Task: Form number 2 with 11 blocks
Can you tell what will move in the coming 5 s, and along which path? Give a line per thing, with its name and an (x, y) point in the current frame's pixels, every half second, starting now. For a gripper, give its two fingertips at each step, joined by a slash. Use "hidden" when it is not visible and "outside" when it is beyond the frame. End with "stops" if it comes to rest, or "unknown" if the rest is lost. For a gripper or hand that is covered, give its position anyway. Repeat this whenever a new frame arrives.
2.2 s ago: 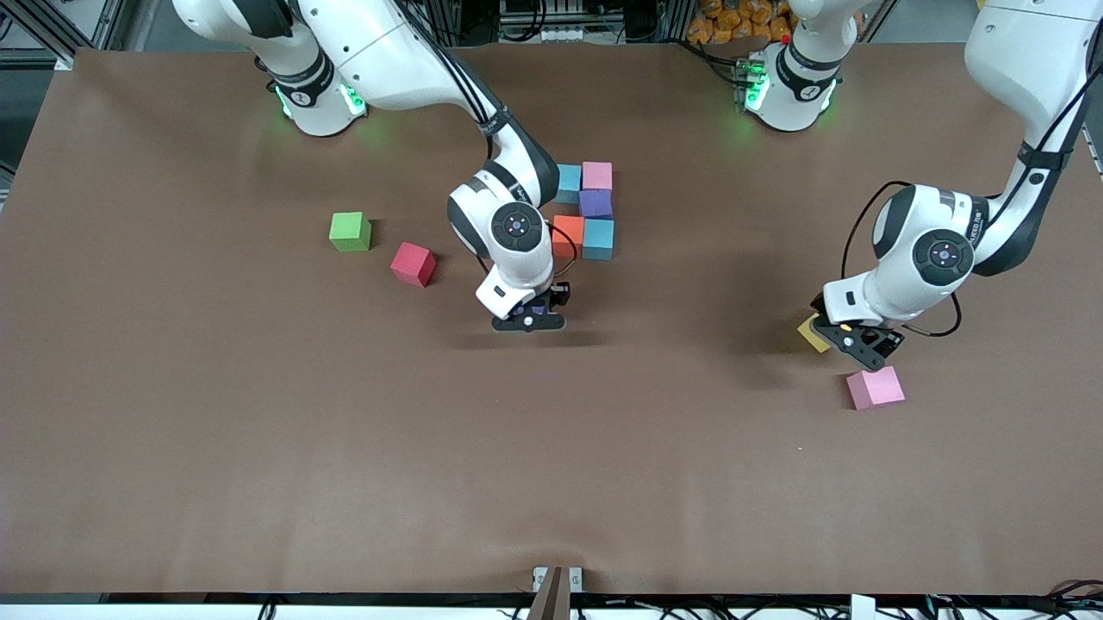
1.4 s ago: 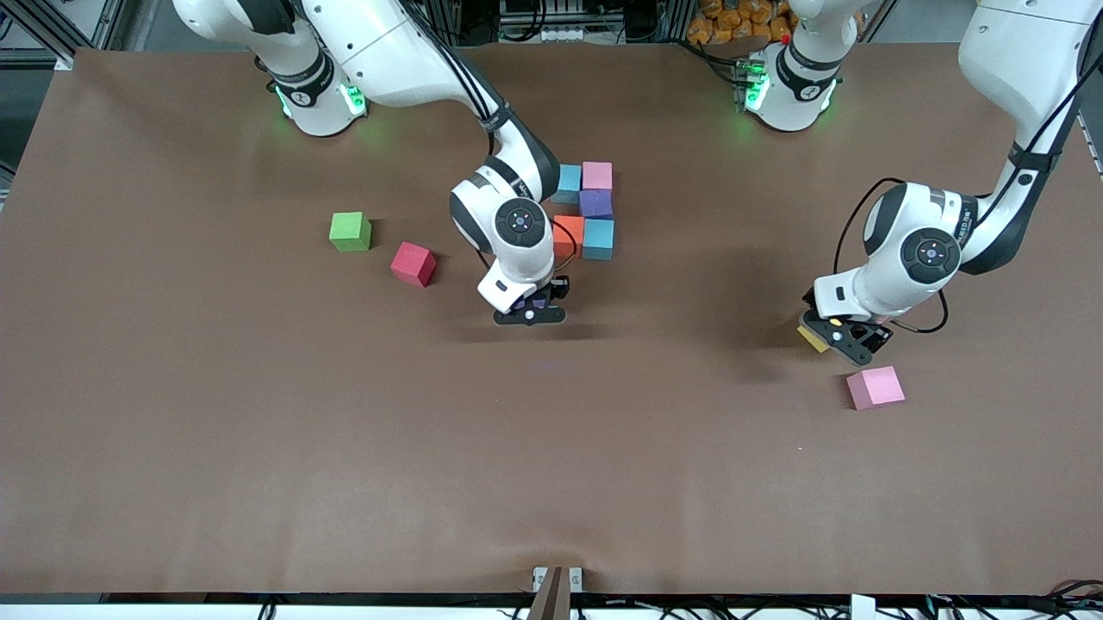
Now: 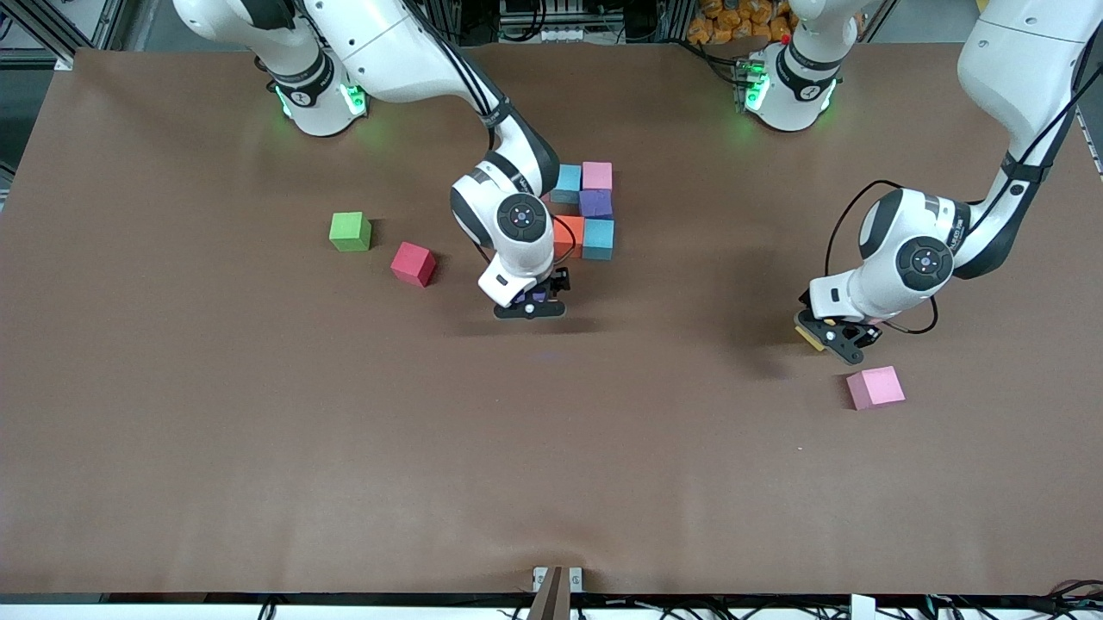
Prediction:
yellow block: (817, 331) (794, 331) (770, 331) (746, 330) (703, 317) (655, 314) (624, 309) (606, 304) (592, 302) (586, 300) (580, 296)
robot's left gripper: (808, 313)/(840, 337) (808, 319)/(831, 338) (788, 326)/(814, 343) (738, 321)/(767, 331) (695, 315)/(723, 313) (644, 318)/(668, 306) (618, 317)/(636, 297) (603, 312)/(615, 287) (589, 312)/(595, 286) (588, 313)/(589, 286) (578, 307)/(577, 280)
robot's right gripper: (510, 294)/(551, 293) (510, 296)/(554, 294) (496, 295)/(542, 294) (447, 299)/(496, 303) (385, 311)/(434, 323) (297, 337)/(347, 350) (217, 337)/(275, 340) (164, 324)/(228, 322) (123, 328)/(190, 329) (113, 333)/(178, 335) (114, 333)/(180, 335)

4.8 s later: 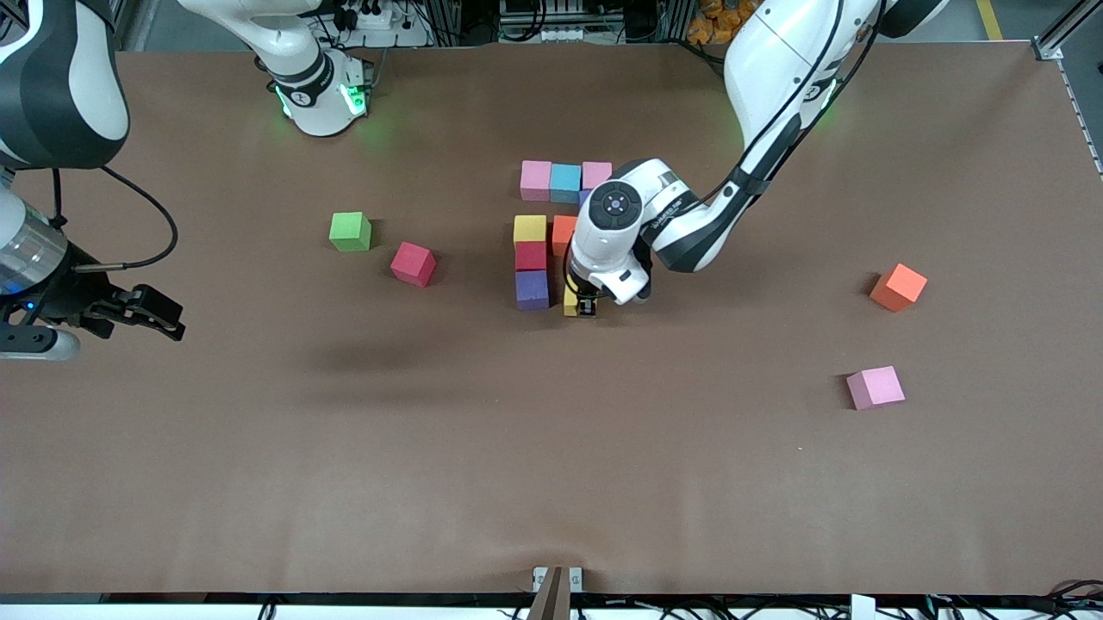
robot's left gripper: (581, 309)/(581, 283) (578, 307)/(578, 281) (574, 306)/(574, 280) (570, 306)/(570, 281) (567, 304)/(567, 278) (565, 302)/(565, 276) (565, 302)/(565, 276) (562, 305)/(563, 279) (561, 306)/(562, 275) stops
robot's right gripper: (113, 333)/(179, 335) (115, 333)/(181, 335) (116, 333)/(182, 335) (116, 333)/(182, 335) (118, 324)/(182, 327) (115, 311)/(179, 314) (107, 292)/(173, 295) (97, 270)/(164, 273) (97, 266)/(165, 268) (111, 267)/(179, 268) (180, 300)/(244, 296)

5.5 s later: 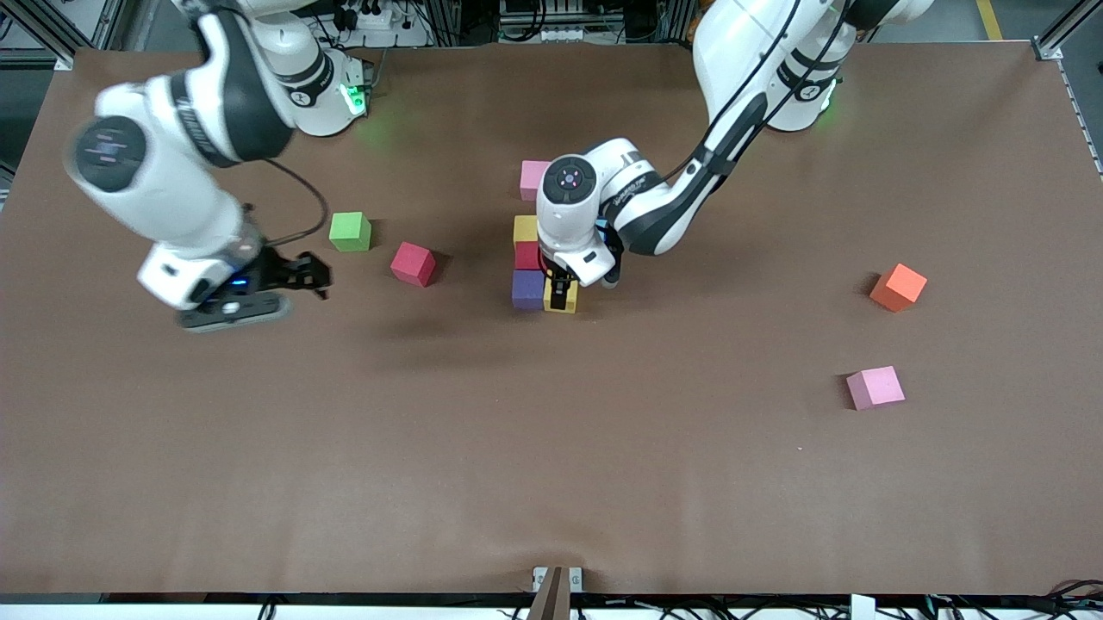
robot's left gripper: (559, 301)/(563, 260) (559, 292)/(571, 250) (579, 301)/(605, 263) (600, 301)/(639, 270) (650, 305)/(698, 279) (702, 307)/(756, 286) (741, 305)/(800, 290) (799, 305)/(862, 294) (814, 302)/(878, 293) (815, 302)/(880, 293) (842, 295)/(909, 283)
robot's right gripper: (262, 306)/(320, 296) (328, 303)/(373, 275) (373, 285)/(407, 251) (390, 276)/(417, 240) (397, 276)/(419, 239) (400, 275)/(421, 237) (402, 275)/(423, 237) (404, 277)/(425, 240) (412, 280)/(430, 245) stops

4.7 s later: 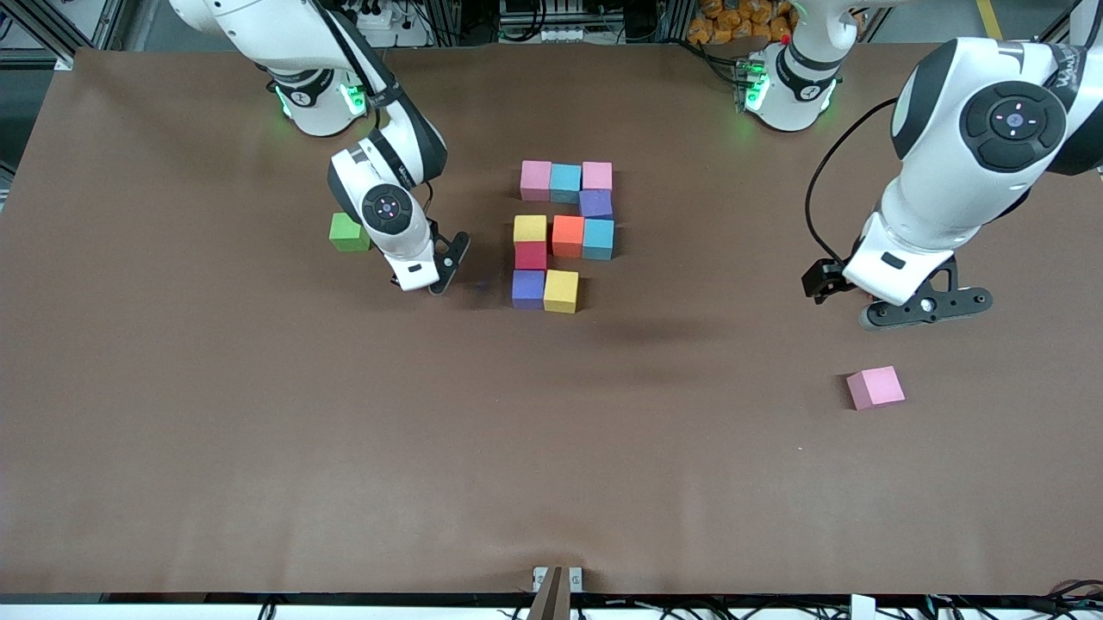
red block: hidden (414, 265) (429, 271) (487, 281) (517, 288) (545, 289) (566, 287) (585, 284) stops
robot's left gripper: (819, 299)/(884, 289) (872, 287)/(941, 276) (928, 279)/(1001, 268) (944, 277)/(1019, 268) (948, 275)/(1023, 269) (957, 274)/(1033, 269) (973, 273)/(1048, 268) (987, 271)/(1064, 267) (998, 270)/(1074, 266) stops
robot's right gripper: (414, 275)/(426, 252) (411, 277)/(422, 252) (430, 285)/(441, 258) (490, 297)/(497, 269) (522, 302)/(529, 276) (546, 305)/(554, 279) (570, 302)/(576, 276) (590, 297)/(594, 271) stops

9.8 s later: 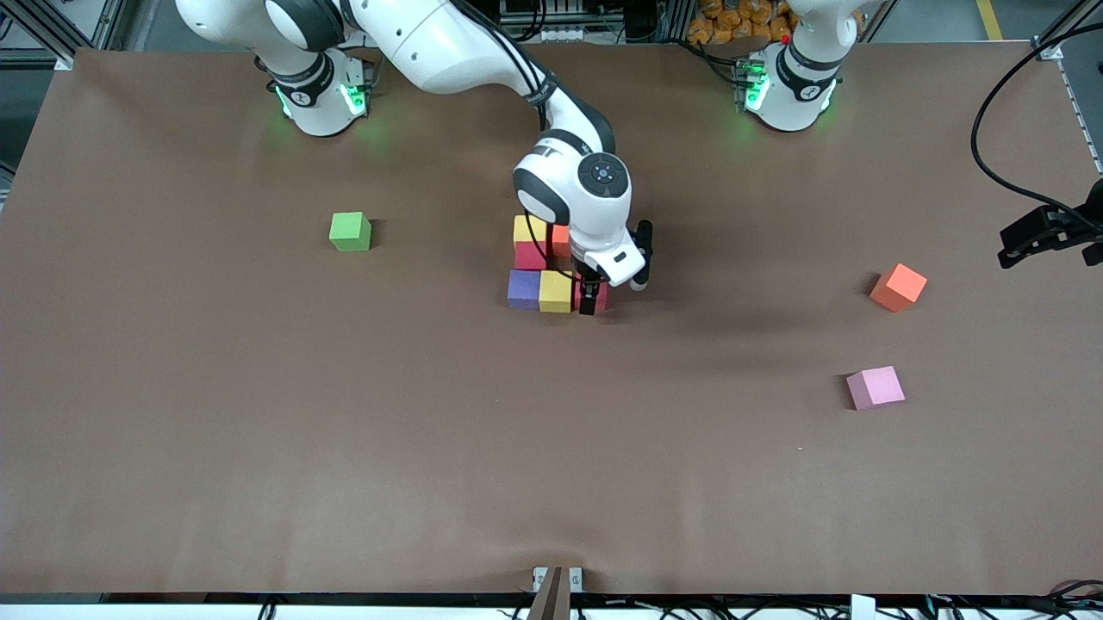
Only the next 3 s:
robot's left gripper: (1005, 263)/(1083, 259) (996, 254)/(1072, 252) (974, 237)/(1053, 238) (979, 230)/(1059, 231) (968, 225)/(1047, 227) (962, 225)/(1039, 223) (958, 225)/(1035, 223)
robot's right gripper: (587, 310)/(592, 270) (566, 311)/(575, 269) (499, 296)/(533, 258) (348, 321)/(407, 304) (183, 303)/(250, 301) (63, 252)/(133, 261) (24, 238)/(97, 245)

